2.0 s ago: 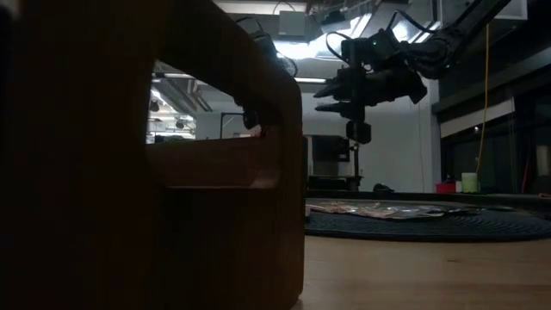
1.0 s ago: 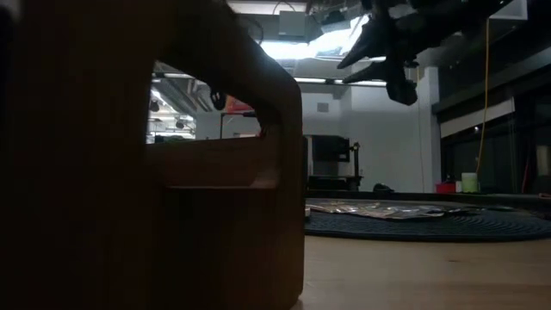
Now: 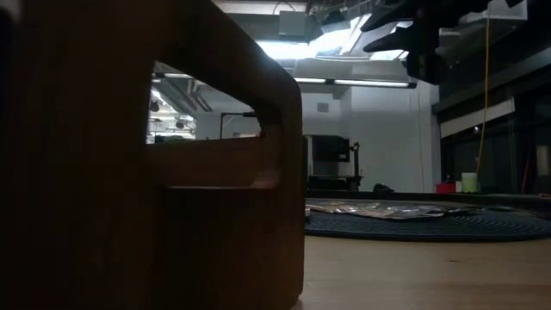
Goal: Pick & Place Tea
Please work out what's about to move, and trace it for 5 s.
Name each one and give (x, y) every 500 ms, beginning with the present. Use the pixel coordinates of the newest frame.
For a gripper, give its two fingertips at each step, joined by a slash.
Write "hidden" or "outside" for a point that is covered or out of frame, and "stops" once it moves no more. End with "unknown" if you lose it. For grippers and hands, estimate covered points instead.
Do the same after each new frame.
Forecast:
wooden tea caddy: (145, 164) (137, 164) (130, 164) stops
left gripper: (168, 39)/(166, 43) outside outside outside (189, 43)/(183, 73) (243, 51)/(240, 70) (279, 71)/(276, 84) (294, 98)/(291, 108) (310, 125)/(305, 132) (317, 149)/(311, 155) (318, 173)/(312, 177)
right gripper: (360, 30)/(362, 49) (362, 37)/(365, 56) (363, 45)/(368, 63) (365, 49)/(370, 67) (370, 45)/(375, 65) (369, 63)/(376, 80) (372, 85)/(379, 99) (377, 107)/(384, 117) (383, 129)/(388, 136) (380, 144)/(387, 152) (372, 154)/(382, 168)

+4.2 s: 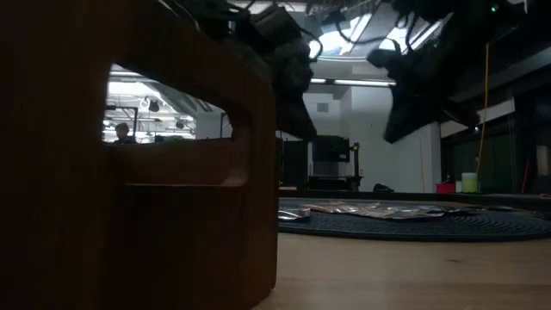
peach and green tea packet: (336, 208) (339, 207) (342, 205) (345, 203) (346, 201) (341, 199) (322, 175) hidden hidden hidden (165, 116)
peach and green tea packet: (281, 214) (283, 214) (285, 214) (287, 214) (288, 214) (283, 214) (270, 213) (263, 212) stops
round blue placemat: (403, 220) (404, 220) (406, 220) (407, 220) (408, 220) (404, 220) (391, 219) (384, 219) stops
left gripper: (316, 135)/(311, 142) (317, 159)/(312, 164) (318, 182)/(313, 186) (319, 206)/(313, 208) (321, 206)/(315, 208) (313, 205)/(306, 208) (290, 153)/(284, 157) (238, 117)/(234, 121) (204, 101)/(200, 105) (194, 82)/(189, 86) (195, 85)/(191, 90)
right gripper: (385, 138)/(390, 143) (377, 148)/(385, 158) (369, 158)/(380, 174) (362, 169)/(375, 189) (356, 184)/(367, 191) (354, 189)/(361, 190) (336, 163)/(340, 163) (282, 58)/(286, 59) outside outside (207, 50)/(221, 55)

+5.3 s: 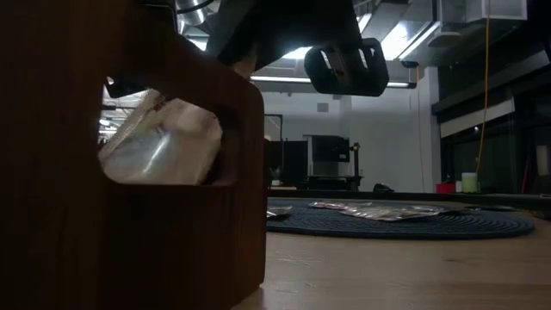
peach and green tea packet: (172, 138) (160, 152) stops
peach and green tea packet: (263, 212) (263, 212) (263, 212) (263, 212) (266, 212) (270, 211) (270, 211) (269, 210) (267, 210) (253, 182) (223, 111)
left gripper: (198, 90)/(194, 95) (198, 90)/(194, 95) (210, 118)/(206, 122) (228, 147)/(224, 152) (242, 174)/(238, 178) (251, 199)/(246, 202) (253, 204)/(248, 207) (253, 204)/(248, 207) (253, 204)/(248, 207) (245, 188)/(240, 191) (224, 149)/(219, 153)
right gripper: (215, 67)/(241, 73) (202, 36)/(234, 67) (240, 108)/(256, 126) (281, 136)/(290, 147) (298, 144)/(313, 157) (297, 157)/(321, 178) (279, 182)/(308, 208) (268, 190)/(288, 212) (275, 200)/(286, 210) (269, 176)/(274, 177) (242, 99)/(246, 102)

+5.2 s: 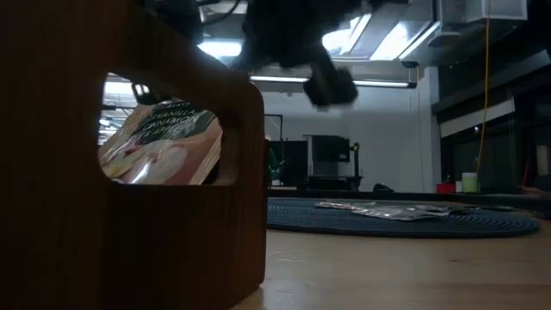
wooden tea caddy: (121, 164) (121, 164) (121, 164) (121, 164) (121, 164) (131, 163) (183, 161) (242, 158) (304, 158) (349, 158) (349, 158)
peach and green tea packet: (160, 152) (160, 152) (160, 152) (160, 152) (161, 152) (179, 153) (264, 155) (340, 157) (377, 164) (405, 171) (405, 171)
peach and green tea packet: (211, 82) hidden hidden (185, 26) (240, 12) (284, 2) hidden hidden hidden hidden hidden
left gripper: (215, 133)/(211, 138) (201, 112)/(196, 117) (185, 112)/(181, 116) (116, 47)/(112, 52) outside outside outside (159, 86)/(155, 95) (207, 54)/(204, 67) (241, 13)/(241, 30) outside
right gripper: (231, 68)/(235, 71) outside outside (209, 26)/(213, 30) (258, 11)/(261, 16) (299, 1)/(302, 6) (310, 8)/(313, 12) (325, 13)/(328, 17) outside outside outside

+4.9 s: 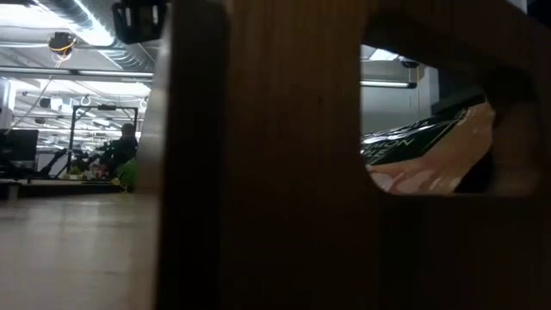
peach and green tea packet: hidden hidden hidden hidden hidden hidden hidden hidden (379, 42) (400, 90) (379, 143)
right gripper: outside outside outside outside outside outside outside outside outside (422, 22)/(427, 28) (366, 9)/(387, 30)

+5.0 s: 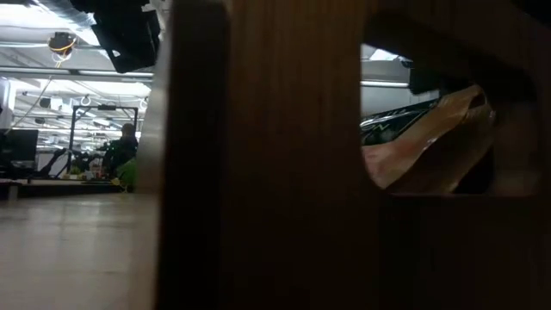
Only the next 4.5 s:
left gripper: (258, 17)/(258, 34) (275, 69)/(271, 77) (293, 148)/(289, 153) (303, 178)/(299, 182) (311, 197)/(306, 200) (314, 204)/(309, 207) (314, 204)/(309, 207) (309, 188)/(304, 191) (299, 160)/(295, 165) (276, 100)/(272, 104)
right gripper: (366, 9)/(387, 30) (336, 99)/(349, 121) (336, 146)/(356, 167) (331, 166)/(354, 187) (325, 180)/(350, 201) (324, 193)/(341, 207) (328, 202)/(334, 208) (327, 185)/(331, 188) (324, 153)/(328, 156) (323, 57)/(327, 61)

